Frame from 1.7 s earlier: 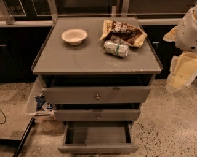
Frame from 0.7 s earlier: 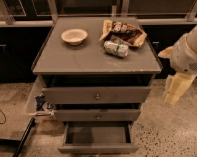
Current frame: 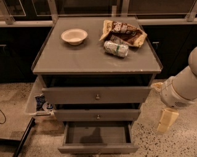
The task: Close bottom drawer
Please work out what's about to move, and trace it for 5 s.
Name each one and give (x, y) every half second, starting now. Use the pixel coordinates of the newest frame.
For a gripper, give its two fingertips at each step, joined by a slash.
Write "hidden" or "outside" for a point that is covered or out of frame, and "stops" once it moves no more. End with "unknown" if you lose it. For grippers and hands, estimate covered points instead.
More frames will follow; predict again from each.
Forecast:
robot gripper with yellow fingers: (151, 86)/(160, 132) (150, 89)/(158, 134) (149, 96)/(152, 138) (148, 105)/(146, 143) (147, 113)/(143, 148) (145, 118)/(142, 154) (143, 121)/(139, 156) (143, 123)/(138, 156) (139, 124)/(136, 156) (135, 128)/(132, 156) (127, 135)/(127, 153)

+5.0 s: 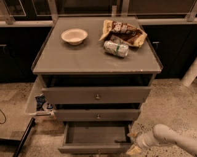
grey wooden drawer with round knob: (98, 137) (98, 137) (98, 137) (98, 137) (98, 137) (98, 137) (98, 137) (98, 137) (98, 136) (98, 130) (98, 128)
robot gripper with yellow fingers: (127, 135)/(127, 153) (126, 141)/(126, 147) (125, 143)/(125, 145) (123, 145)/(123, 147) (120, 148)/(120, 150) (118, 150)/(118, 152) (117, 150)/(117, 152) (117, 150)/(116, 152) (116, 148)/(117, 156) (116, 141)/(115, 153) (115, 138)/(114, 145)

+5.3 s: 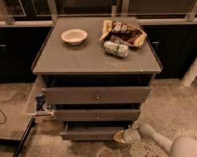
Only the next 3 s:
grey wooden drawer with round knob: (98, 128) (98, 126) (98, 125) (98, 125) (98, 124) (98, 122) (98, 121)
robot gripper with yellow fingers: (114, 137)/(114, 139) (114, 136)/(114, 137) (114, 136)/(114, 137) (114, 133)/(113, 142) (115, 131)/(114, 146) (116, 128)/(116, 150) (118, 128)/(120, 154)

